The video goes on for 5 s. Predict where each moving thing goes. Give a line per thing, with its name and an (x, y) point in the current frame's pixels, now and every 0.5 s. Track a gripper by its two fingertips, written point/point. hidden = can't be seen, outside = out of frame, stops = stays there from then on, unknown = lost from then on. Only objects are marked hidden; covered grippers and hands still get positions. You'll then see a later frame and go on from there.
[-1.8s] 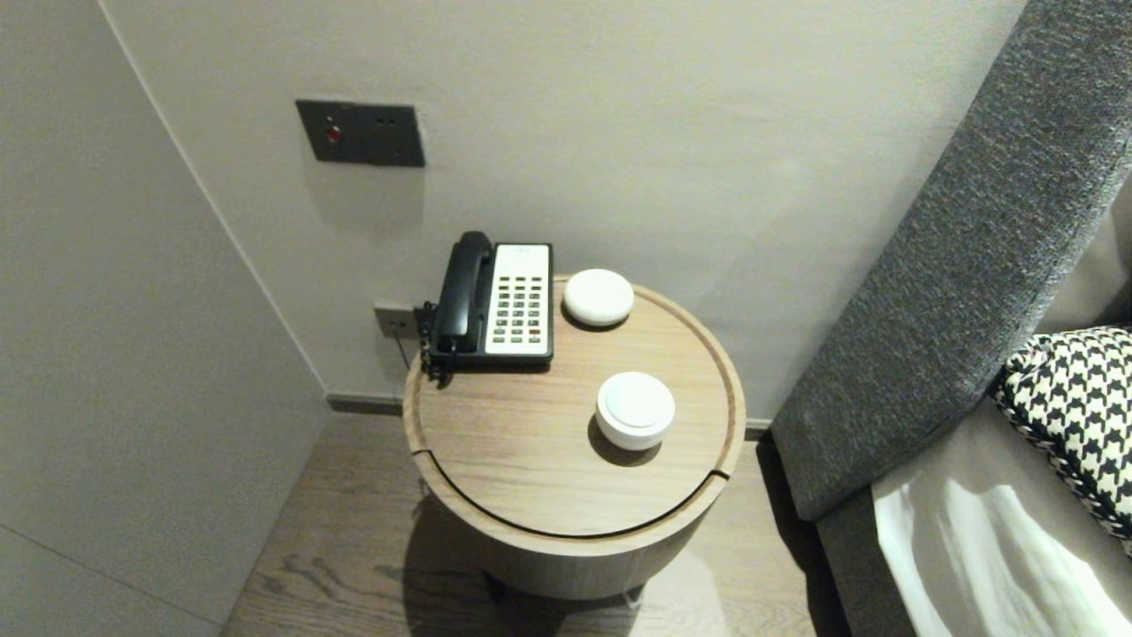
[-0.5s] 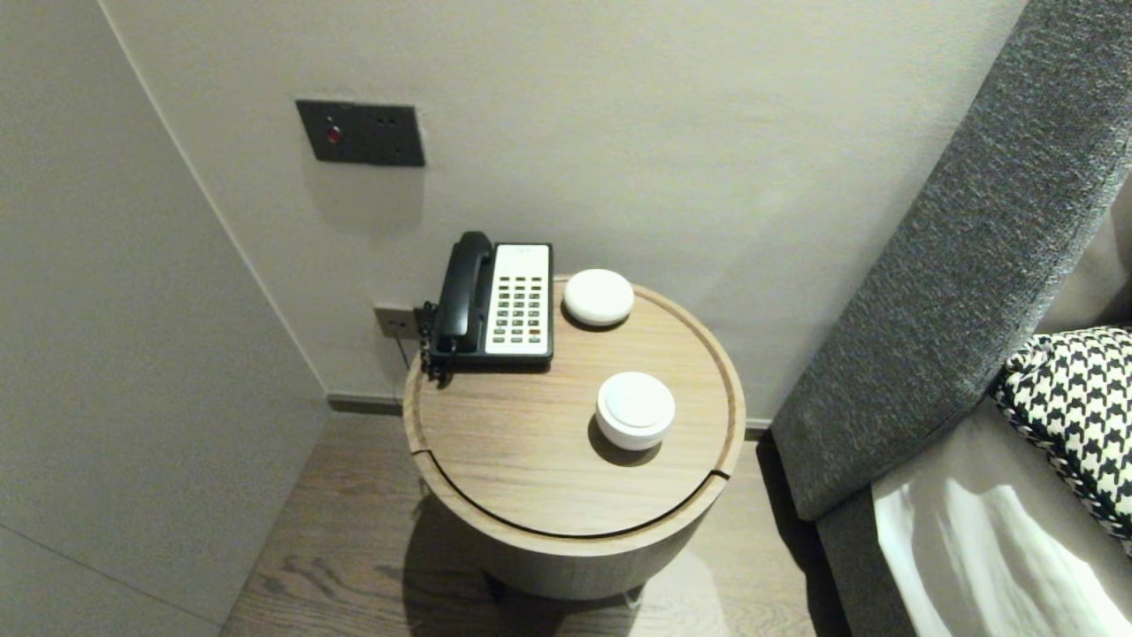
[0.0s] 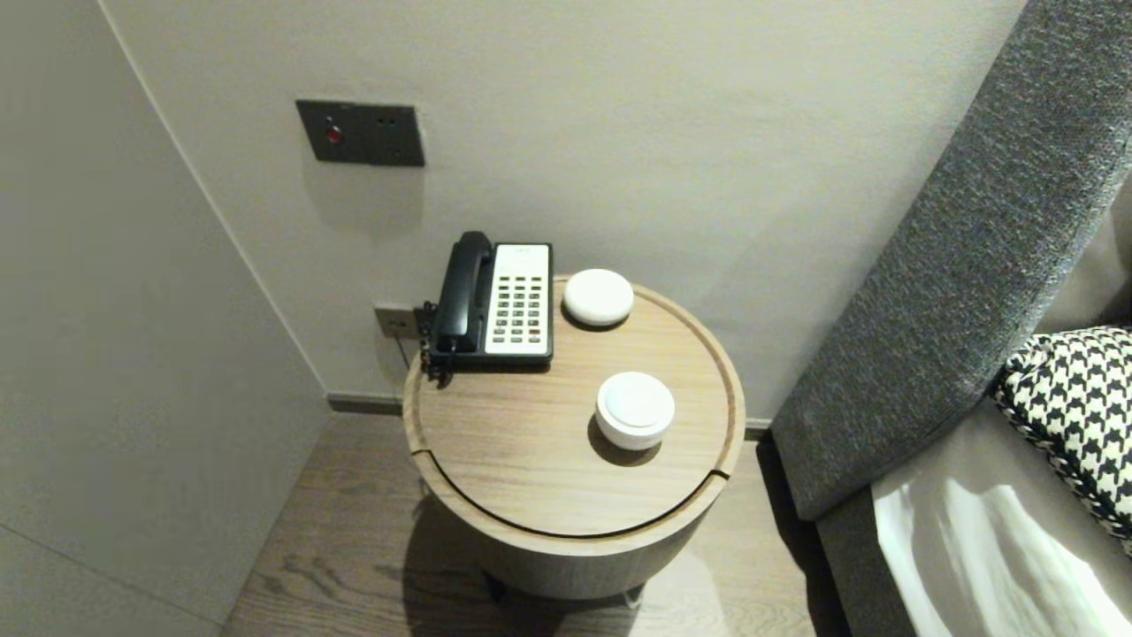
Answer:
wooden drawer with curved front: (570, 527) (570, 527) (570, 527) (570, 527) (570, 527) (570, 527) (570, 533) (565, 567) (563, 581) (562, 587) (561, 592)
robot's right gripper: outside (964, 521)/(967, 521) (732, 414)/(735, 415) (669, 424)/(672, 424) (675, 442)/(677, 442) (682, 464)/(684, 463) (695, 499)/(697, 499) (708, 538)/(710, 537) (705, 570)/(707, 570) (707, 611)/(710, 610) outside

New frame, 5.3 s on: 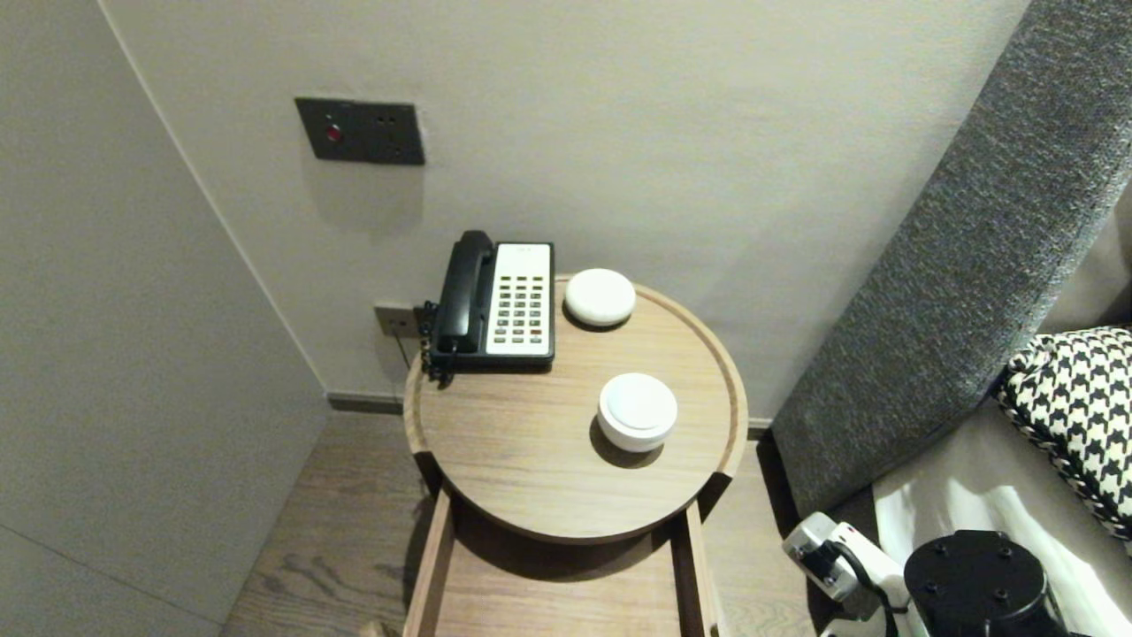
robot's right gripper: outside outside outside (734, 480)/(737, 479) (716, 320)/(719, 321) (670, 332)/(673, 333) (643, 368)/(683, 374) (624, 387)/(696, 380) (599, 400)/(682, 383) (588, 394)/(672, 377) (585, 404)/(670, 385)

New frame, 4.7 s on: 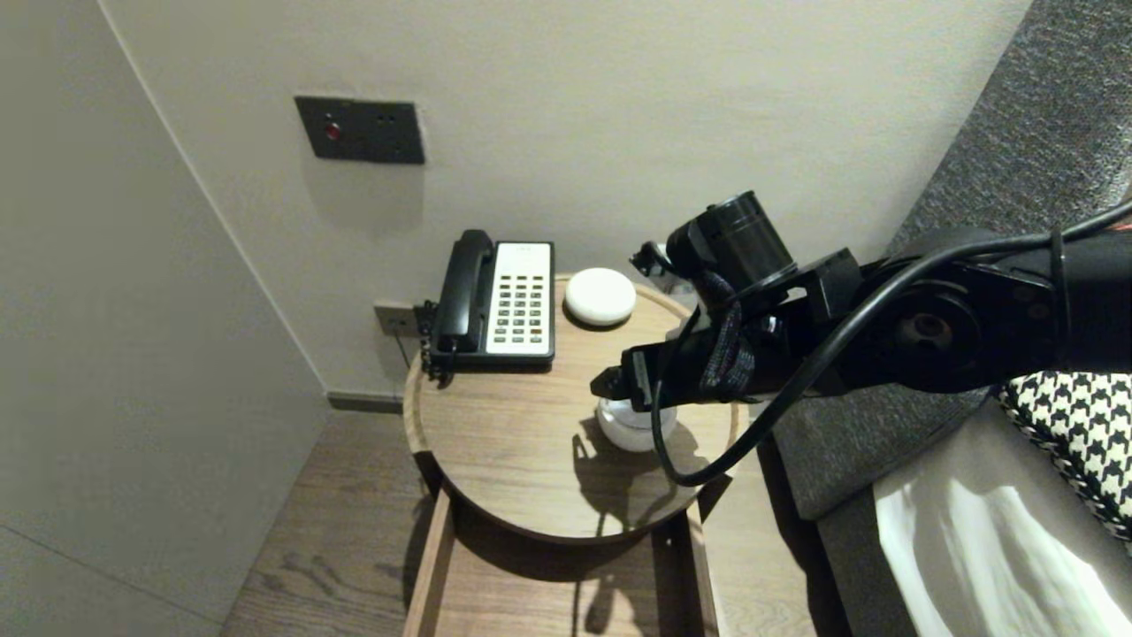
white round container: (635, 410) (635, 410) (635, 410) (635, 410) (636, 411) (642, 410) (650, 400) (654, 426) (650, 516) (640, 572) (629, 606)
robot's right gripper: (587, 397)/(672, 380) (583, 409)/(668, 390) (581, 418)/(665, 395) (582, 424)/(664, 397) (580, 425)/(661, 398) (590, 426)/(655, 405) (595, 410)/(662, 392) (601, 425)/(675, 411) (590, 530)/(669, 502) (577, 612)/(658, 567) outside/(653, 608)

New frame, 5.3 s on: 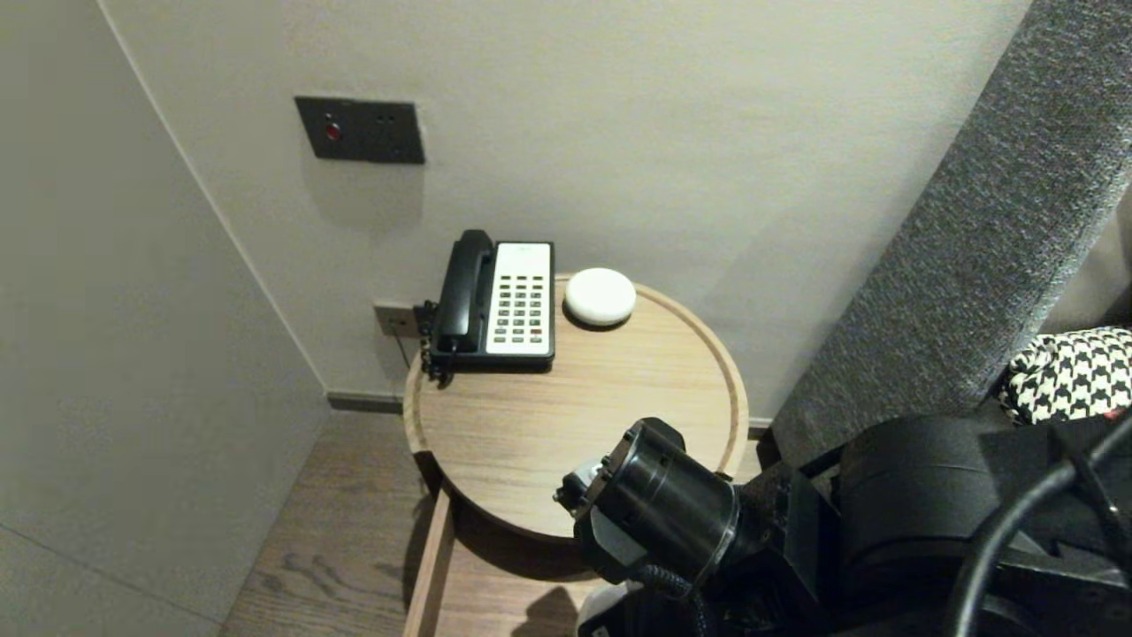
white round container: (621, 623) (605, 627) (592, 628) (583, 627) (578, 628) (572, 628) hidden hidden hidden hidden hidden
robot's right gripper: outside/(647, 619) outside/(630, 621) outside/(619, 631) outside/(606, 625) outside/(603, 629) outside/(599, 630) outside/(601, 619) outside/(592, 612) stops

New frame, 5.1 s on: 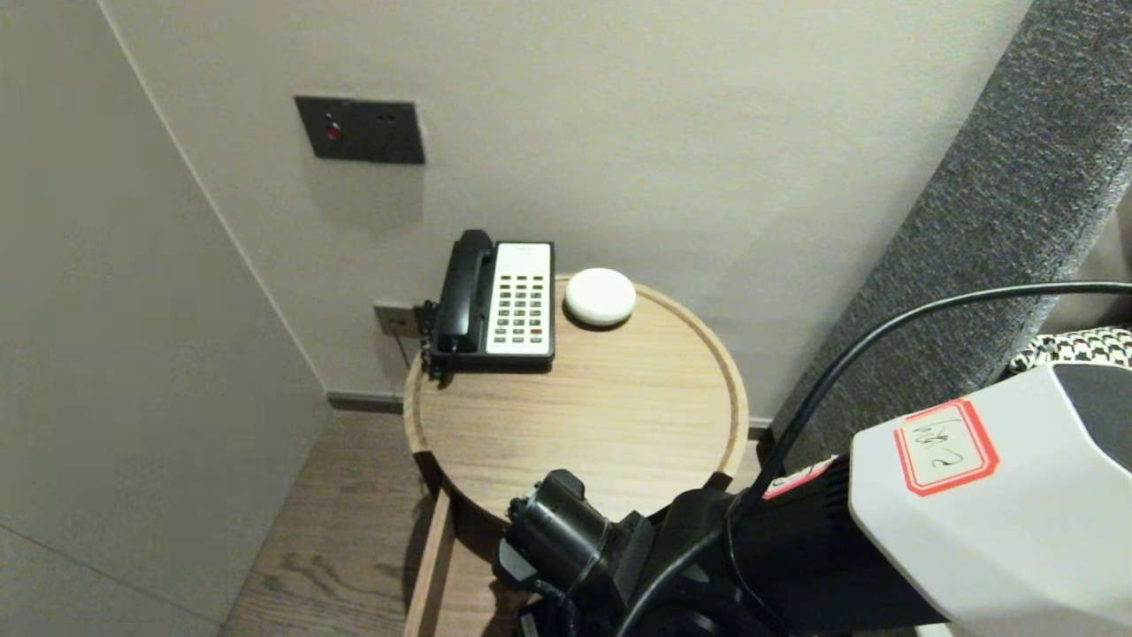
robot's right gripper: outside/(589, 611) outside/(582, 605) (494, 625)/(568, 592) (488, 609)/(562, 584) (491, 607)/(564, 584) (493, 619)/(567, 591) (492, 632)/(563, 588) outside/(563, 583) outside/(561, 589) outside/(552, 598) outside/(545, 596)

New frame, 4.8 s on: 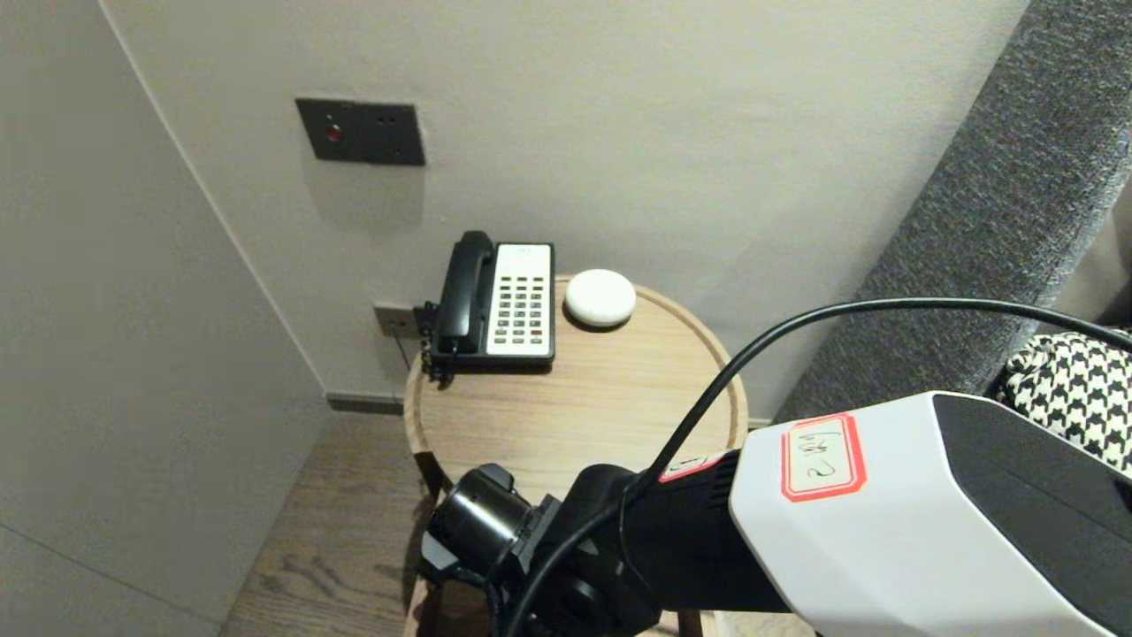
robot's right gripper: outside/(545, 596) outside/(545, 594) outside/(551, 593) outside/(547, 585) outside/(548, 589) outside/(548, 591) outside/(547, 584) outside/(557, 581) outside/(584, 568) (580, 635)/(622, 587) outside

